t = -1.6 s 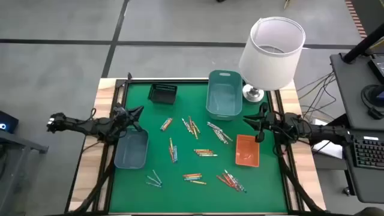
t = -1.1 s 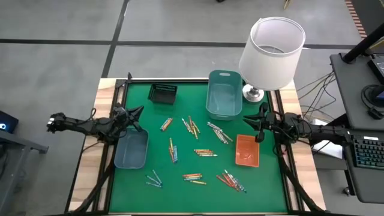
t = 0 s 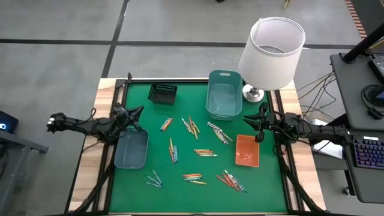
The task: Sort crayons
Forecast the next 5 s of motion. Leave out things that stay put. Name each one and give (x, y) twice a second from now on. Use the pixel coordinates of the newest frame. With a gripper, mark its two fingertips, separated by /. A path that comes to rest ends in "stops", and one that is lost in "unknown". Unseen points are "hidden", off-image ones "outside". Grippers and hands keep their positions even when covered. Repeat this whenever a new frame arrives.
robot's left gripper: (144, 106)/(144, 106) (144, 106)/(144, 106) (141, 102)/(141, 102) (148, 107)/(148, 107) (156, 112)/(156, 112) (171, 120)/(171, 120) (173, 131)/(173, 131) (175, 131)/(175, 131) (178, 133)/(178, 133) (170, 130)/(170, 130) (166, 125)/(166, 125)
robot's right gripper: (241, 121)/(241, 119) (241, 121)/(241, 119) (242, 117)/(242, 116) (241, 115)/(241, 114) (227, 113)/(227, 112) (216, 122)/(216, 121) (208, 141)/(208, 139) (209, 151)/(209, 149) (206, 149)/(206, 147) (200, 150)/(200, 148) (200, 151)/(200, 145)

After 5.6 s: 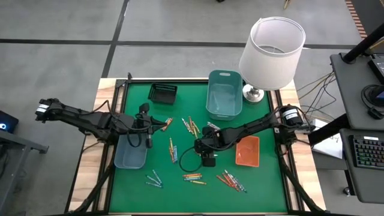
robot's right gripper: (201, 151)/(201, 146) (202, 151)/(202, 147) (201, 148)/(201, 143) (200, 149)/(200, 145) (201, 150)/(202, 145) (201, 150)/(201, 146) (201, 148)/(201, 146) (201, 146)/(201, 146) (201, 142)/(201, 142) (210, 140)/(210, 140) (226, 145)/(226, 145)

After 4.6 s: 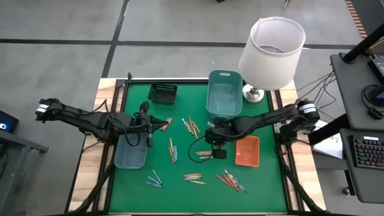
robot's left gripper: (168, 123)/(168, 123) (169, 122)/(169, 122) (169, 121)/(169, 121) (169, 121)/(169, 121) (169, 121)/(169, 121) (169, 120)/(169, 120) (174, 122)/(174, 122) (181, 131)/(181, 131) (184, 136)/(184, 136) (191, 141)/(191, 141) (195, 143)/(195, 145)
robot's right gripper: (214, 141)/(214, 141) (229, 146)/(229, 146) (249, 149)/(249, 149) (252, 148)/(252, 148) (248, 149)/(252, 147) (243, 147)/(247, 144) (228, 146)/(229, 142) (213, 150)/(213, 145) (210, 150)/(210, 146) (216, 156)/(216, 153) (218, 157)/(218, 154)

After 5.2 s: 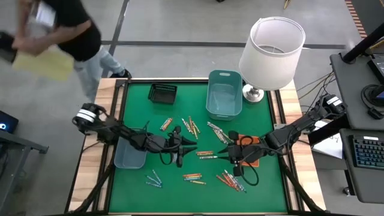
red crayon: (204, 152) (204, 152) (204, 152) (204, 152) (204, 152) (204, 149) (204, 148) (190, 142) (173, 135) (156, 128) hidden
robot's left gripper: (197, 144)/(198, 148) (202, 146)/(202, 150) (202, 148)/(203, 152) (202, 148)/(202, 152) (202, 149)/(202, 153) (201, 147)/(201, 150) (200, 147)/(200, 149) (200, 147)/(200, 147) (196, 138)/(196, 138) (148, 130)/(148, 130) (126, 143)/(126, 143)

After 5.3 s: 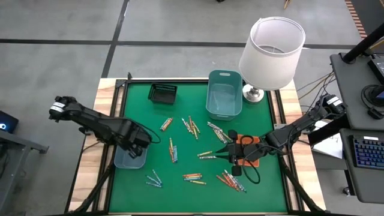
robot's left gripper: (125, 145)/(125, 145) (127, 143)/(128, 144) (127, 143)/(128, 144) (128, 142)/(129, 144) (129, 141)/(132, 145) (162, 143)/(163, 148) (173, 138)/(175, 142) (173, 130)/(175, 134) (180, 125)/(179, 129) (186, 120)/(184, 124) (184, 121)/(183, 125)
robot's right gripper: (215, 156)/(215, 154) (215, 156)/(215, 154) (215, 156)/(215, 154) (215, 156)/(215, 154) (215, 156)/(215, 154) (214, 154)/(214, 152) (214, 154)/(214, 152) (215, 154)/(215, 151) (215, 154)/(215, 151) (213, 148)/(213, 145) (213, 145)/(213, 143)

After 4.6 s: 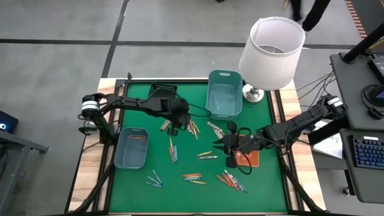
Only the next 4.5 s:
green crayon: (190, 128) (190, 128) (190, 128) hidden hidden hidden hidden (202, 134) (202, 132) (203, 129)
robot's left gripper: (185, 119)/(184, 124) (184, 121)/(183, 126) (184, 123)/(182, 126) (181, 125)/(181, 125) (183, 127)/(183, 127) (192, 134)/(192, 134) (198, 136)/(198, 136) (204, 135)/(204, 135) (203, 132)/(203, 132) (203, 129)/(203, 130)
robot's right gripper: (213, 146)/(213, 144) (213, 145)/(213, 143) (213, 145)/(213, 143) (213, 145)/(213, 143) (214, 146)/(214, 144) (213, 148)/(213, 146) (210, 146)/(210, 144) (209, 144)/(209, 138) (206, 135)/(207, 126) (199, 129)/(200, 126)

